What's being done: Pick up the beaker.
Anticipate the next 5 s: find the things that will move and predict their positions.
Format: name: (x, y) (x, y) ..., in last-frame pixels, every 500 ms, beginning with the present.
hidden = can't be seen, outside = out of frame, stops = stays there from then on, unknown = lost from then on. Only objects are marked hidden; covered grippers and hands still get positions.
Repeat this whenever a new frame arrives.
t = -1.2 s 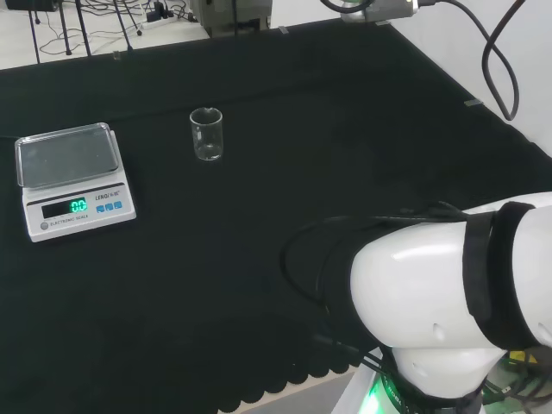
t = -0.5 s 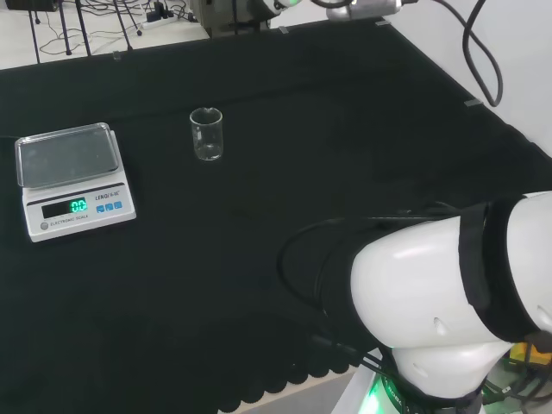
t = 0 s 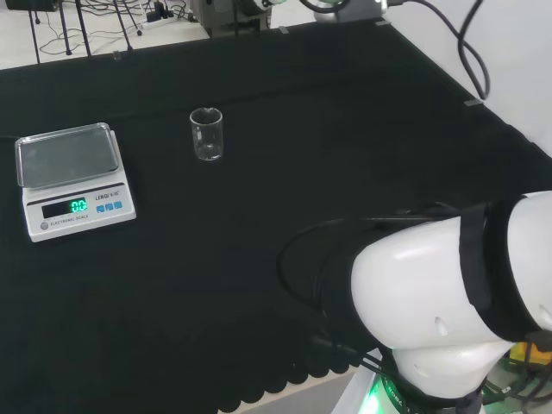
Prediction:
robot's hand: outside (231, 11) (208, 58) (191, 66) (196, 77) (206, 91) (206, 102) (200, 113) (197, 120) (201, 127) (209, 138)

